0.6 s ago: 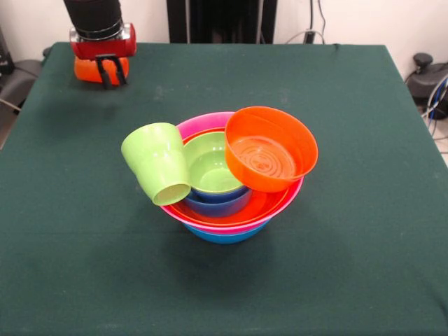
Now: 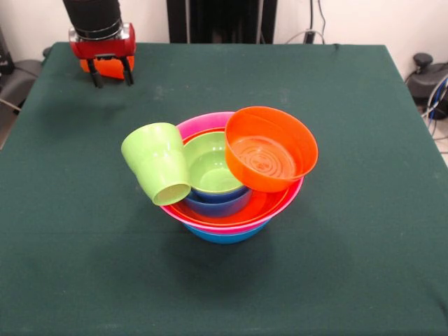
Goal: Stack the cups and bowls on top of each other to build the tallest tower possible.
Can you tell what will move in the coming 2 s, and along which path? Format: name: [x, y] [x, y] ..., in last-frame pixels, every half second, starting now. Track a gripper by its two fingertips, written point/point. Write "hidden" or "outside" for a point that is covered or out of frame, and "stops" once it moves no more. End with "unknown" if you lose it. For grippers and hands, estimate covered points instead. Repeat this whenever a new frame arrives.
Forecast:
orange ribbed cup: [106, 58] [106, 58] [104, 61] [100, 64] [99, 66]
gripper: [129, 84]/[107, 86] [130, 84]/[108, 86] [127, 75]/[105, 76] [115, 28]/[92, 29] outside

